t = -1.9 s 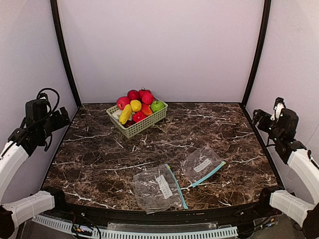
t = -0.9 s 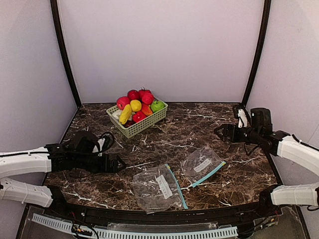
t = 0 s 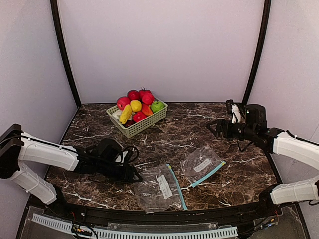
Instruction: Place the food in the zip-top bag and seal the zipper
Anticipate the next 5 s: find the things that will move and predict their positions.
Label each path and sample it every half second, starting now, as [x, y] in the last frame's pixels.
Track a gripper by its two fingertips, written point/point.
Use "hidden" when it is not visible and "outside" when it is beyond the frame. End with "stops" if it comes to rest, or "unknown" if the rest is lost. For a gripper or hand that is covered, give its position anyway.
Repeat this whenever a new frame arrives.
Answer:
large clear zip-top bag: [159, 188] [159, 187] [159, 185] [158, 173] [158, 155] [160, 153] [160, 153] [161, 154] [165, 151] [171, 152] [167, 158]
robot's left gripper: [133, 181]/[142, 180] [133, 180]/[142, 180] [138, 178]/[143, 178] [140, 163]/[140, 163] [136, 143]/[136, 143] [137, 144]/[137, 144] [137, 144]/[137, 144] [138, 144]/[138, 144] [129, 144]/[139, 150] [138, 120]/[150, 131] [158, 132]/[162, 138]
robot's right gripper: [207, 126]/[220, 126] [207, 126]/[220, 126] [206, 126]/[219, 126] [201, 129]/[212, 129] [186, 129]/[188, 129] [181, 123]/[180, 124] [178, 123]/[177, 123] [177, 123]/[177, 123] [177, 125]/[177, 125] [173, 132]/[173, 132] [170, 137]/[170, 136]

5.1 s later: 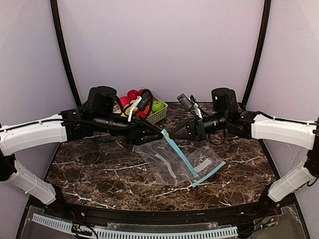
large clear zip-top bag: [166, 159] [165, 160] [163, 161] [162, 161] [163, 163] [162, 162] [157, 157] [151, 150] [144, 143] [138, 135] [138, 137]
robot's left gripper: [159, 132]/[162, 137] [162, 135]/[163, 136] [163, 135]/[163, 135] [163, 135]/[163, 136] [162, 134]/[162, 134] [160, 132]/[160, 132] [146, 123]/[146, 123] [135, 116]/[135, 116] [128, 109]/[128, 109] [120, 104]/[120, 104] [119, 105]/[119, 106]

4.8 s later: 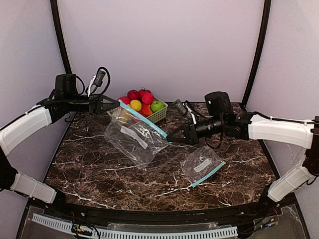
large clear zip-top bag: [137, 135] [140, 142] [143, 150] [145, 153] [145, 154] [145, 155] [145, 156] [145, 156] [146, 155] [174, 133] [179, 141]
robot's left gripper: [119, 104]/[119, 104] [123, 110]/[123, 110] [134, 121]/[134, 121] [136, 126]/[136, 126] [136, 126]/[136, 126] [137, 126]/[137, 126] [137, 127]/[137, 127] [137, 127]/[137, 127] [138, 126]/[137, 127] [127, 114]/[133, 119] [131, 139]/[141, 138]
robot's right gripper: [167, 139]/[168, 139] [167, 142]/[169, 138] [163, 136]/[167, 132] [161, 139]/[165, 133] [159, 143]/[163, 137] [159, 144]/[162, 139] [158, 147]/[159, 143] [157, 147]/[157, 145] [156, 146]/[156, 146] [176, 128]/[177, 128] [172, 138]/[172, 138]

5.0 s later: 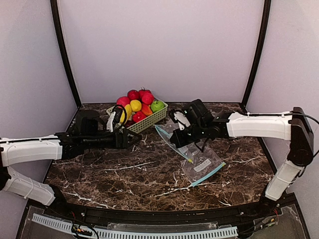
large clear zip-top bag: [179, 142] [168, 145] [166, 145] [163, 145] [160, 143] [160, 140] [156, 138] [154, 138] [156, 142] [157, 144] [155, 146]
robot's left gripper: [132, 139]/[141, 138] [141, 146]/[150, 142] [146, 147]/[152, 143] [150, 147]/[152, 146] [141, 147]/[141, 147] [152, 139]/[152, 139] [148, 139]/[148, 139] [134, 144]/[135, 144] [139, 142]/[139, 143] [140, 142]/[140, 142] [134, 144]/[143, 145]
robot's right gripper: [171, 140]/[171, 140] [159, 144]/[159, 144] [157, 145]/[157, 145] [156, 143]/[156, 143] [161, 139]/[161, 139] [156, 135]/[162, 133] [159, 137]/[170, 133] [167, 134]/[178, 130] [155, 142]/[169, 135] [158, 142]/[164, 139] [161, 142]/[161, 142]

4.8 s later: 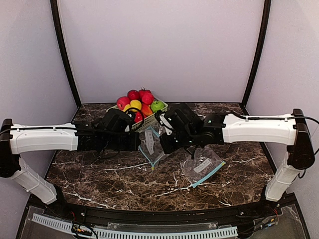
large clear zip-top bag: [157, 143] [153, 148] [151, 150] [150, 151] [151, 152] [151, 148] [150, 139] [150, 131] [149, 130] [146, 128] [141, 128]
robot's left gripper: [140, 142]/[140, 142] [127, 132]/[145, 138] [136, 128]/[148, 140] [134, 132]/[145, 143] [137, 136]/[144, 144] [142, 139]/[142, 140] [139, 136]/[139, 136] [134, 125]/[134, 125] [132, 123]/[133, 123] [130, 123]/[130, 123] [129, 124]/[130, 123]
robot's right gripper: [161, 142]/[162, 142] [158, 145]/[159, 145] [155, 150]/[155, 150] [155, 151]/[155, 150] [154, 151]/[155, 151] [155, 150]/[156, 150] [156, 142]/[171, 136] [157, 141]/[177, 138] [155, 145]/[175, 143] [156, 146]/[173, 148] [161, 146]/[167, 148]

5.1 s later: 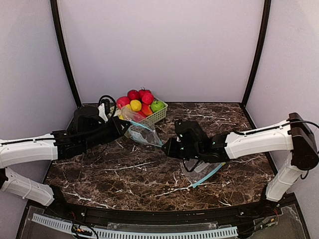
large clear zip-top bag: [140, 128] [141, 136] [141, 138] [139, 134] [137, 131] [138, 130] [142, 136] [152, 147] [152, 147] stops
robot's left gripper: [129, 123]/[129, 123] [126, 133]/[127, 133] [126, 132]/[126, 132] [126, 129]/[127, 129] [127, 123]/[127, 123] [128, 123]/[128, 123] [128, 131]/[128, 131] [131, 141]/[140, 140] [112, 126]/[127, 125] [112, 114]/[125, 113] [118, 111]/[128, 111]
robot's right gripper: [163, 147]/[166, 148] [164, 146]/[169, 146] [150, 149]/[169, 145] [141, 145]/[162, 138] [150, 148]/[169, 143] [154, 147]/[162, 146] [162, 142]/[162, 142] [169, 154]/[169, 154] [170, 153]/[170, 153] [170, 152]/[170, 152] [168, 150]/[168, 150]

